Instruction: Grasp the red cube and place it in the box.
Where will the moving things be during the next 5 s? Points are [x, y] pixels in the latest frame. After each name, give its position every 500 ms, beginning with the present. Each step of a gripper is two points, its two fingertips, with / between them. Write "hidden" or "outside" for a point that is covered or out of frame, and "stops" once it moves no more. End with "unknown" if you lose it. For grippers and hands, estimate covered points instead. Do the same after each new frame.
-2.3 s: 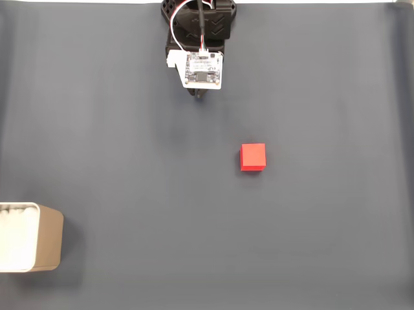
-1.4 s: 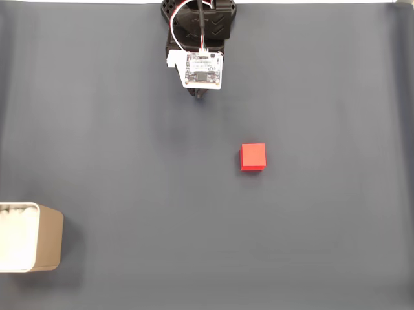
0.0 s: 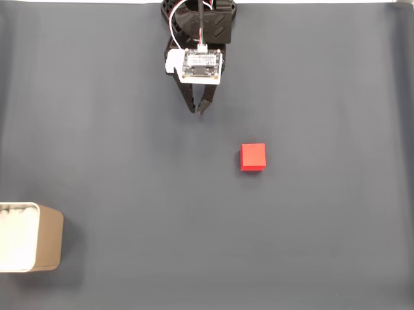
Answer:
black robot gripper: [193, 112]/[201, 114] [193, 114]/[200, 115] [194, 111]/[202, 112] [208, 106]/[219, 107] [221, 108]/[235, 109] [228, 115]/[246, 114] [235, 121]/[256, 119] [238, 130]/[267, 126] [238, 140]/[274, 134] [235, 149]/[274, 144] [235, 154]/[274, 149]

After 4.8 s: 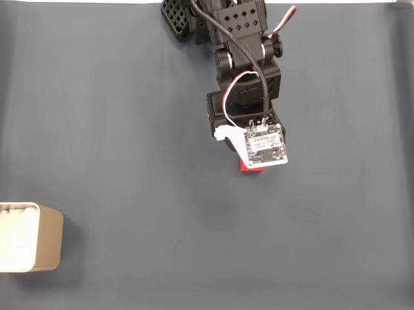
red cube: [253, 157] [253, 157] [253, 157] [253, 157] [249, 156] [241, 151] [220, 153] [178, 171] [140, 199] [103, 223] [60, 237]
black robot gripper: [235, 152]/[274, 147] [235, 157]/[274, 152] [237, 161]/[273, 158] [238, 162]/[269, 159] [236, 160]/[262, 158] [228, 156]/[254, 153] [206, 157]/[233, 155] [164, 172]/[194, 176] [124, 198]/[158, 208] [86, 222]/[123, 234] [44, 233]/[79, 251]

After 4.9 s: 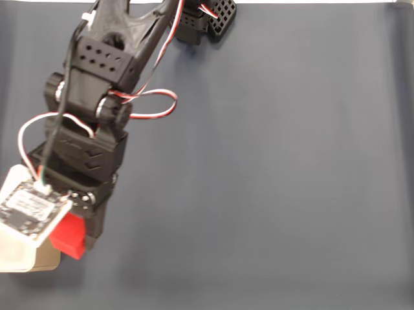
red cube: [68, 236] [30, 241] [9, 242] [0, 236] [0, 234] [0, 232] [0, 232] [7, 235] [17, 232] stops
black robot gripper: [52, 232]/[87, 250] [14, 236]/[47, 257] [4, 236]/[21, 258] [0, 231]/[5, 253] [0, 228]/[8, 250] [0, 225]/[6, 248] [0, 226]/[6, 248] [0, 222]/[12, 255] [0, 211]/[30, 266] [0, 216]/[37, 262] [14, 221]/[36, 236]

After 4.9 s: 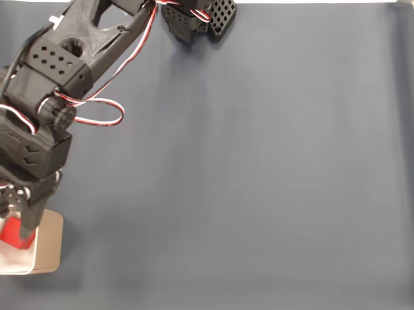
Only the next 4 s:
black robot gripper: [0, 222]/[24, 238] [72, 219]/[84, 226] [135, 206]/[144, 208] [183, 183]/[192, 185] [195, 153]/[203, 155] [200, 134]/[208, 136] [199, 113]/[206, 115] [201, 99]/[205, 100] [200, 97]/[203, 98]

